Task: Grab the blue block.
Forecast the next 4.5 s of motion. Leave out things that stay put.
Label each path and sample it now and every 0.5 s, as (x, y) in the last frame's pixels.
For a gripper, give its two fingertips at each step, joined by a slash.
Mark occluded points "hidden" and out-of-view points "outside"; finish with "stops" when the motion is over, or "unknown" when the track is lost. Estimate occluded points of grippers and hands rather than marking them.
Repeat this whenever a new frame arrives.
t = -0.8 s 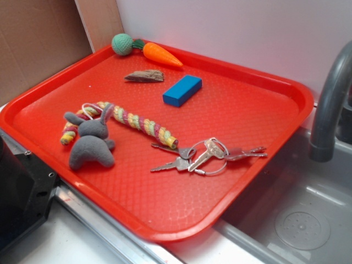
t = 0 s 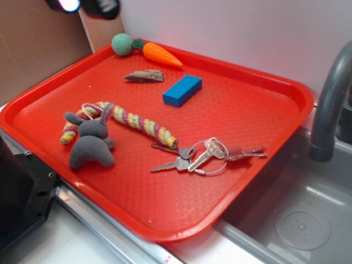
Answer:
blue rectangular block: (183, 91) (183, 91) (183, 91) (183, 91) (183, 91) (179, 94) (131, 47) hidden hidden (95, 0)
robot's right gripper: (78, 11)/(107, 14) (119, 24)/(160, 17) (143, 49)/(181, 46) (171, 82)/(205, 84) (174, 94)/(205, 98) (175, 98)/(199, 103) (135, 56)/(163, 59) outside outside outside

